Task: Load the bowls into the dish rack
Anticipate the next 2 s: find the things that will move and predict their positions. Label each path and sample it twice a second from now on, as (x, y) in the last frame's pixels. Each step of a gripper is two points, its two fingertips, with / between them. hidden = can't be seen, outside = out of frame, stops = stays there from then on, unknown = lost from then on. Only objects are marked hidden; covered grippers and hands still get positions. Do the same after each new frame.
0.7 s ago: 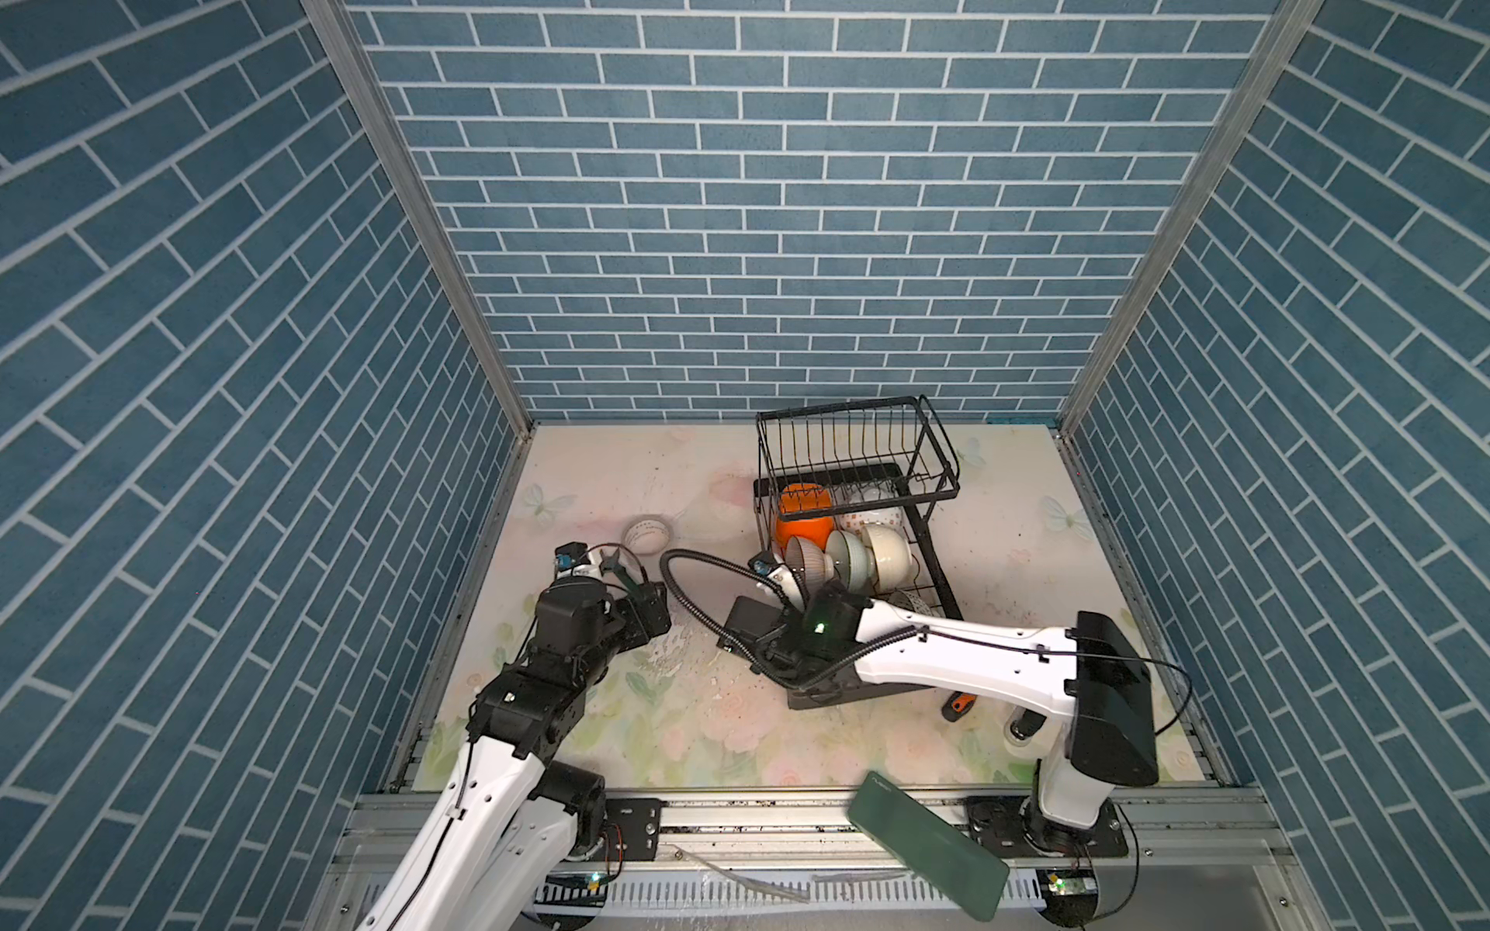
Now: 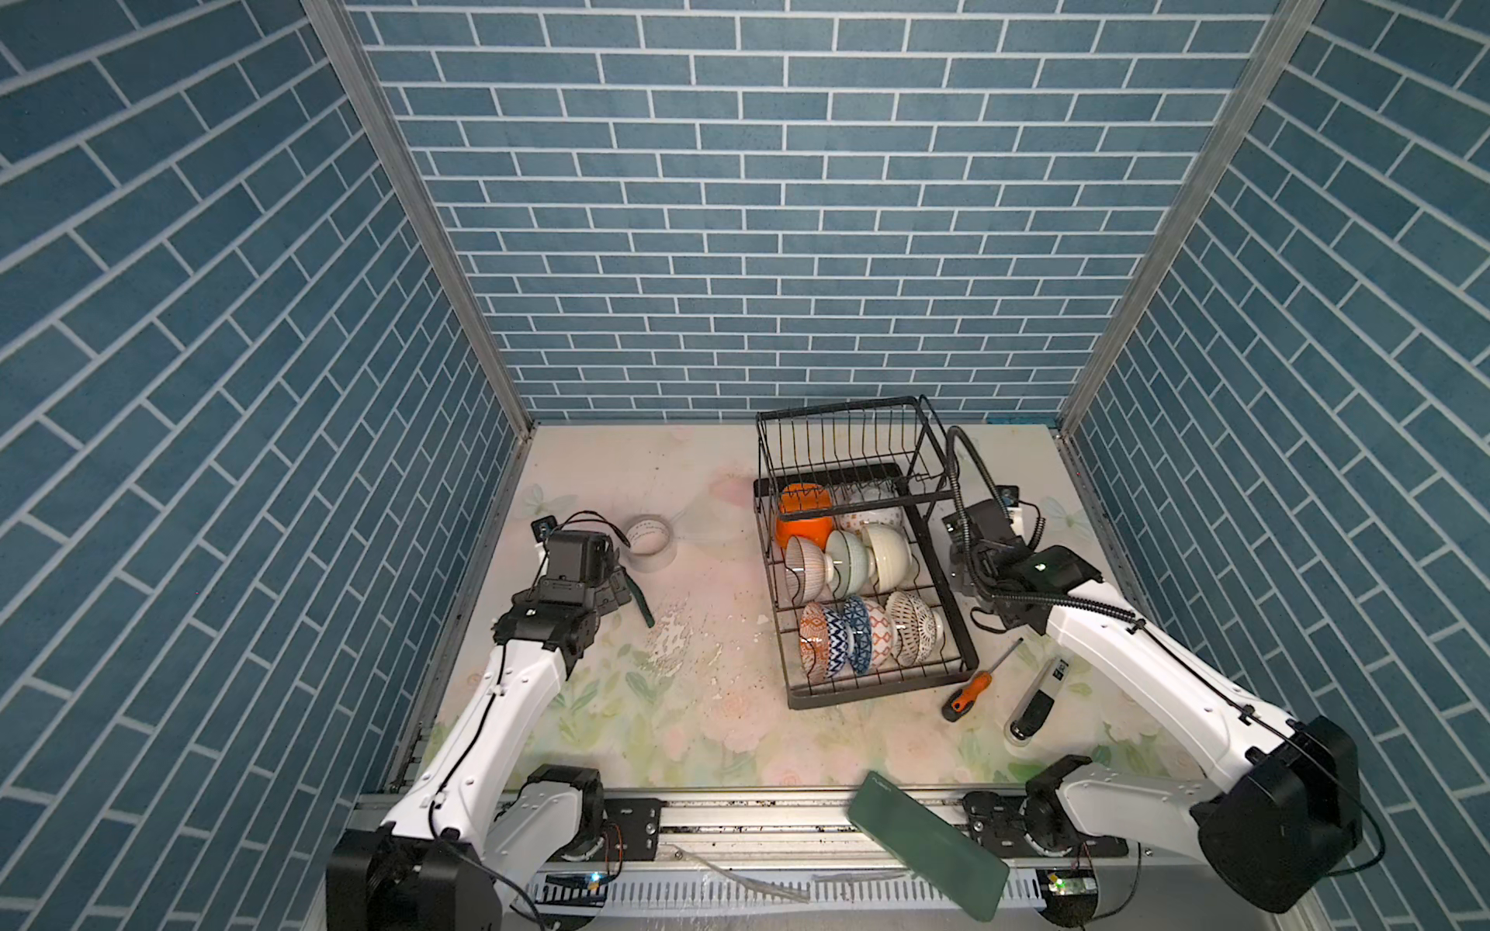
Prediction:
robot's left gripper: (542, 600)/(605, 575) (559, 580)/(621, 570) (568, 563)/(627, 558) stops
robot's right gripper: (970, 561)/(1037, 566) (1008, 554)/(1070, 567) (994, 553)/(1052, 562) stops

